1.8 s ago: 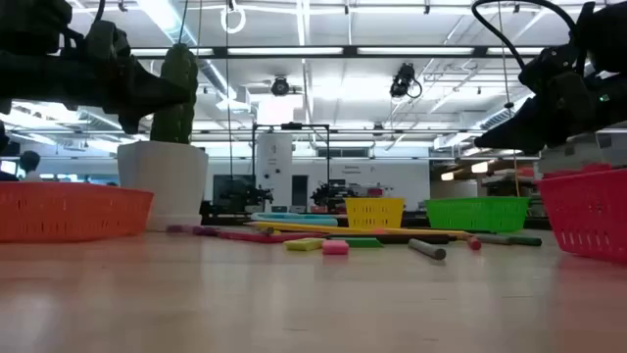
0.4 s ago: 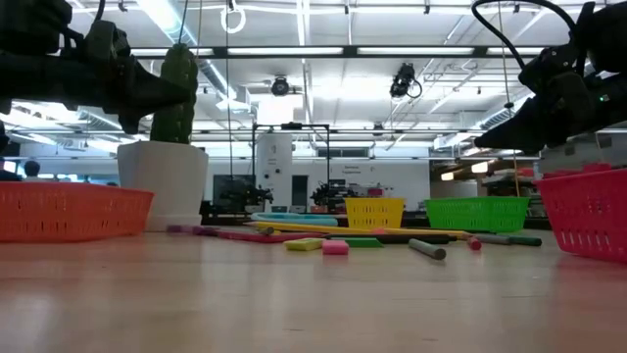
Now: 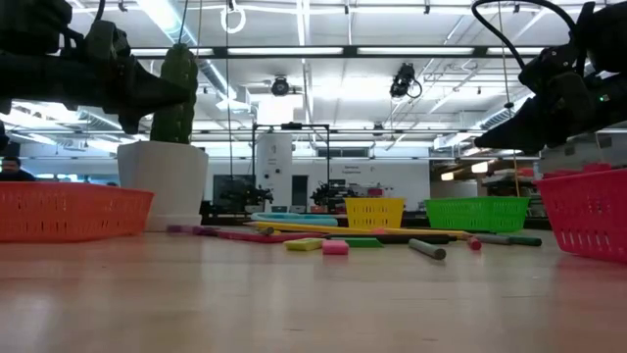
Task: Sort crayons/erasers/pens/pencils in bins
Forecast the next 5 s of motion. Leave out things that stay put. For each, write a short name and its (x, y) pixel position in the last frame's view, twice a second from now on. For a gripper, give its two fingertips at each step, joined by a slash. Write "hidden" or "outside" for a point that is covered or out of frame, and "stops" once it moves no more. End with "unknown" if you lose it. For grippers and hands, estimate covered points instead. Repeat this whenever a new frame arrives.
robot's left gripper: (191, 98)/(191, 96) (191, 98)/(191, 96) (192, 98)/(191, 96) (191, 98)/(191, 96) (192, 95)/(192, 92) (206, 24)/(205, 21) outside outside outside outside outside
robot's right gripper: (474, 145)/(473, 145) (474, 145)/(473, 145) (474, 145)/(473, 145) (474, 145)/(473, 145) (474, 145)/(473, 145) (474, 145)/(473, 145) (474, 145)/(473, 145) (466, 118)/(466, 119) (458, 44)/(458, 45) (425, 70)/(425, 71) (389, 59)/(389, 60)

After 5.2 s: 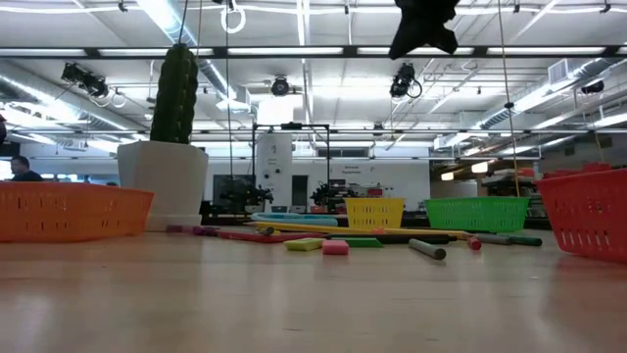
black pencil: (455, 234) (455, 234) (455, 234) (455, 234) (455, 234) (455, 234) (455, 234) (454, 231) (453, 225) (453, 222) (455, 200)
robot's right gripper: (390, 58)/(390, 58) (403, 95)/(406, 98) (418, 167)/(424, 169) (420, 202)/(428, 202) (431, 226)/(438, 224) (451, 234)/(459, 231) (452, 234)/(454, 233) (453, 232)/(455, 231) (446, 221)/(449, 221) (446, 221)/(449, 221) (448, 197)/(451, 198)

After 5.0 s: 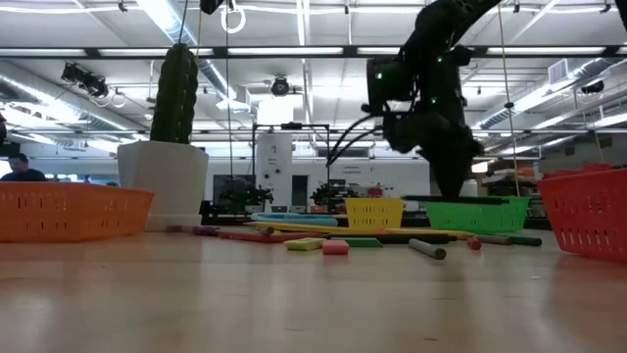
black pencil: (455, 200) (445, 162) (465, 171) (467, 175) (469, 192) hidden hidden hidden hidden hidden hidden
robot's right gripper: (448, 197)/(451, 198) (440, 162)/(444, 163) (463, 169)/(466, 169) (467, 174)/(468, 174) (470, 193)/(471, 192) (471, 193)/(473, 192) (472, 192)/(474, 191) (438, 173)/(442, 177) (411, 173)/(415, 176) (433, 173)/(441, 176) (489, 216)/(504, 219)

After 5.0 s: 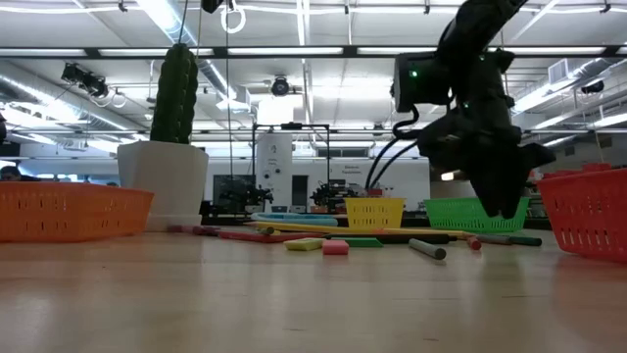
dark green crayon: (520, 240) (520, 240) (520, 240) (520, 240) (520, 240) (520, 240) (528, 240) (533, 240) (529, 239) (533, 234) (555, 186)
robot's right gripper: (489, 216)/(504, 219) (480, 221)/(498, 222) (489, 228)/(508, 229) (494, 237)/(513, 237) (509, 238)/(528, 236) (513, 238)/(537, 238) (525, 248)/(542, 248) (528, 248)/(537, 248) (518, 241)/(525, 241) (521, 238)/(528, 239) (488, 200)/(493, 201)

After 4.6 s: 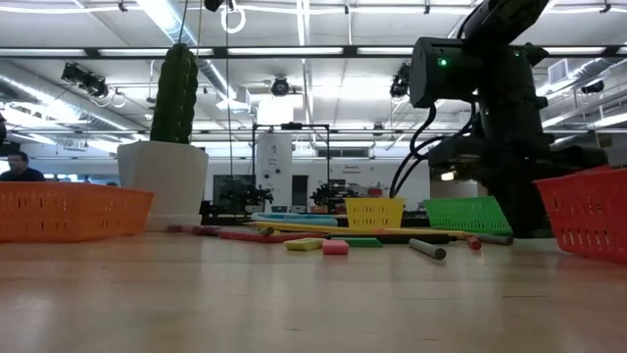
dark green crayon: (534, 233) (561, 175) (587, 116) (603, 80) hidden hidden hidden hidden hidden hidden hidden
robot's right gripper: (521, 236)/(528, 237) (484, 188)/(489, 189) (568, 103)/(567, 106) outside outside outside outside outside outside outside (469, 156)/(479, 160)

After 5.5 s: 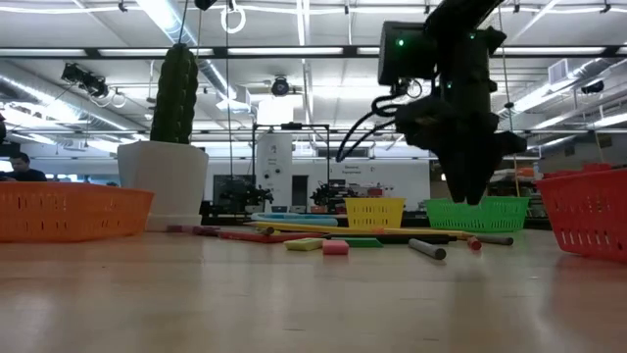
gray crayon: (488, 239) (489, 239) (489, 239) (490, 239) (491, 226) (503, 180) (562, 105) (617, 107) hidden hidden hidden
robot's right gripper: (459, 203)/(472, 206) (465, 237)/(476, 237) (465, 240)/(473, 240) (465, 240)/(469, 240) (460, 232)/(464, 232) (486, 182)/(489, 183) (553, 98)/(554, 103) outside outside outside outside

